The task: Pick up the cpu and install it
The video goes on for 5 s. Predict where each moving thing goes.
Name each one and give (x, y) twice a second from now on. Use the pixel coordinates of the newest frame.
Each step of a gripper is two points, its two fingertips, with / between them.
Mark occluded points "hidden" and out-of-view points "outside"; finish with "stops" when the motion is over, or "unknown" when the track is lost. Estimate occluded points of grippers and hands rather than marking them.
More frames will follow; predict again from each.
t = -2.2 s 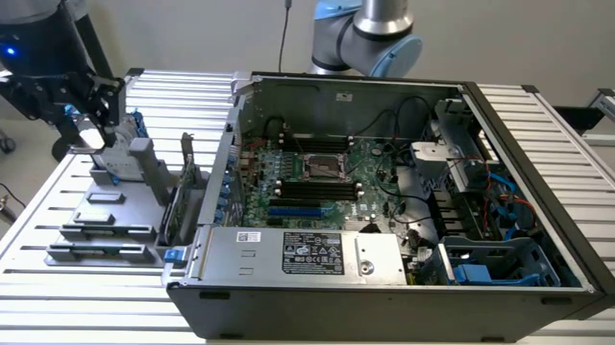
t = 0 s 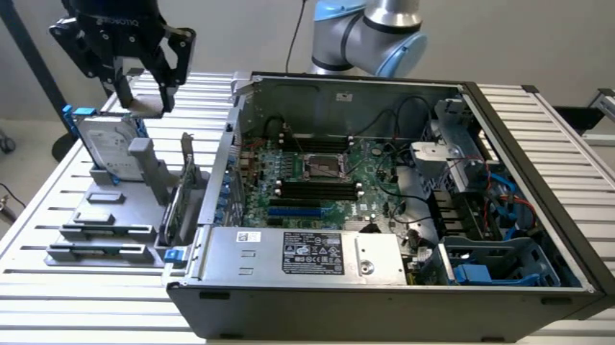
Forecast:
square silver CPU: (146, 108) (165, 107) (184, 106) (201, 103) (217, 100) (233, 96) (247, 92) (262, 91) (278, 92) (294, 94) (307, 97)
gripper: (170, 113)/(134, 110) (188, 112)/(152, 110) (206, 111)/(171, 109) (224, 110)/(189, 108) (238, 106)/(204, 104) (252, 102)/(219, 100) (265, 99)/(233, 97) (279, 97)/(249, 95) (295, 98)/(265, 96) (309, 99)/(281, 97) (323, 103)/(295, 101)

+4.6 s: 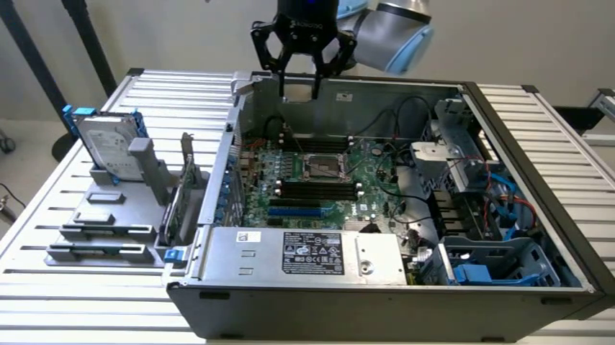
square silver CPU: (297, 94) (309, 98) (321, 103) (329, 107) (330, 112) (330, 116) (330, 120) (330, 123) stops
gripper: (312, 100)/(284, 98) (326, 103)/(298, 101) (338, 108)/(310, 106) (343, 113)/(316, 111) (343, 117)/(317, 116) (344, 122)/(317, 120) (343, 126)/(317, 124) (342, 129)/(317, 128) stops

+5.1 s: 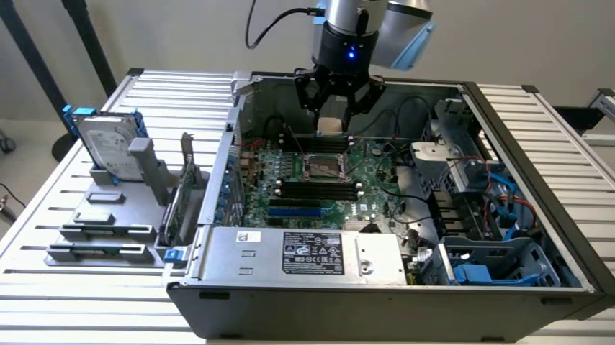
gripper: (342, 132)/(316, 130) (342, 132)/(316, 130) (341, 133)/(316, 130) (342, 134)/(316, 130) (342, 136)/(317, 130) (342, 137)/(318, 130) (342, 139)/(318, 131) (341, 141)/(319, 131) (341, 142)/(320, 132) stops

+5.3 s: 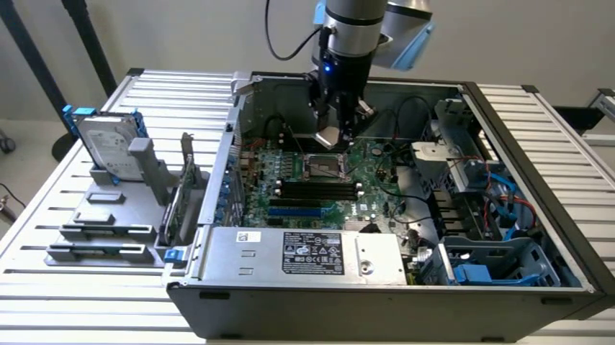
square silver CPU: (329, 137) (329, 139) (328, 140) (328, 141) (328, 142) (328, 143) (328, 144) (328, 146) stops
gripper: (340, 148)/(322, 134) (339, 150)/(323, 135) (338, 151)/(324, 136) (337, 153)/(324, 137) (336, 155)/(326, 138) (335, 157)/(326, 140) (334, 158)/(328, 141) (333, 160)/(329, 143) (332, 162)/(330, 144) (330, 163)/(329, 146) (324, 164)/(324, 146)

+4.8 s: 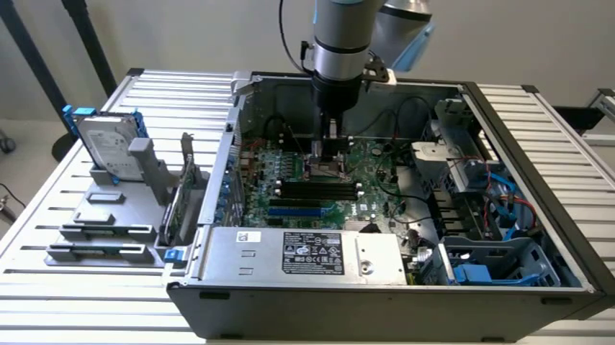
square silver CPU: (326, 149) (324, 151) (325, 154) (325, 156) (325, 158) stops
gripper: (326, 163)/(325, 146) (326, 165)/(325, 147) (326, 167)/(326, 150) (326, 169)/(325, 152) (325, 172)/(325, 155) (325, 174)/(324, 156) stops

